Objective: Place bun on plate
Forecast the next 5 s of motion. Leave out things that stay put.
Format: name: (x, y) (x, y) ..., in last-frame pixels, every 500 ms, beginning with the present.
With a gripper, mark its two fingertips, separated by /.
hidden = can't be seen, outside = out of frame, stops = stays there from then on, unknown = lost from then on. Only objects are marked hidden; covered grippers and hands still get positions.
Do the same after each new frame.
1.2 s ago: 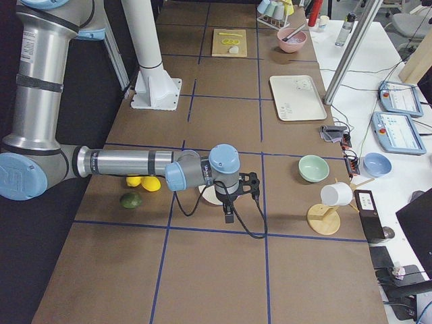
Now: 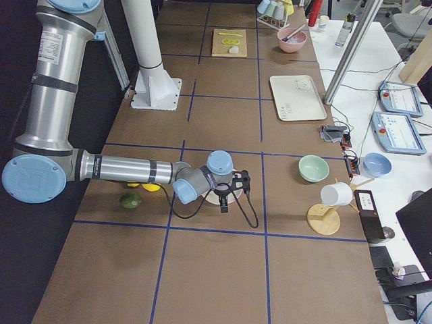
cream round plate: (221, 190) (220, 184) (220, 178) (220, 172) (227, 135) (232, 104) (232, 98) (232, 92) stops
robot's right gripper: (223, 189)/(225, 209) (219, 193)/(221, 211) (219, 201)/(220, 205) (223, 186)/(224, 188) (236, 148)/(236, 149) (235, 113)/(235, 114) (232, 102)/(232, 103) (234, 98)/(233, 107) (242, 102)/(241, 115) (242, 133)/(248, 148) (229, 170)/(238, 189)

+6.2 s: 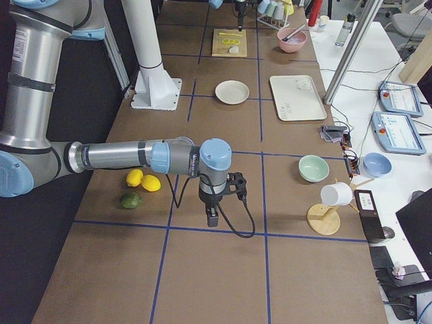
small white bun: (234, 50) (234, 50) (234, 50) (234, 50) (234, 52) (235, 59) (232, 75) (231, 87) (230, 94) stops
robot's left gripper: (239, 30)/(237, 35) (234, 48)/(232, 54) (234, 51)/(232, 57) (234, 53)/(233, 58) (234, 55)/(233, 57) (236, 60)/(236, 62) (231, 79)/(232, 81) (230, 95)/(231, 96) (230, 94)/(232, 100) (232, 87)/(235, 96) (233, 62)/(231, 69)

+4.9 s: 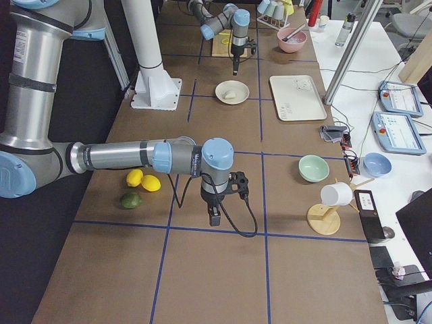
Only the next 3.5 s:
robot's left gripper: (233, 71)/(232, 79) (232, 37)/(228, 44) (236, 8)/(231, 13) outside/(231, 0) outside/(228, 1) stops

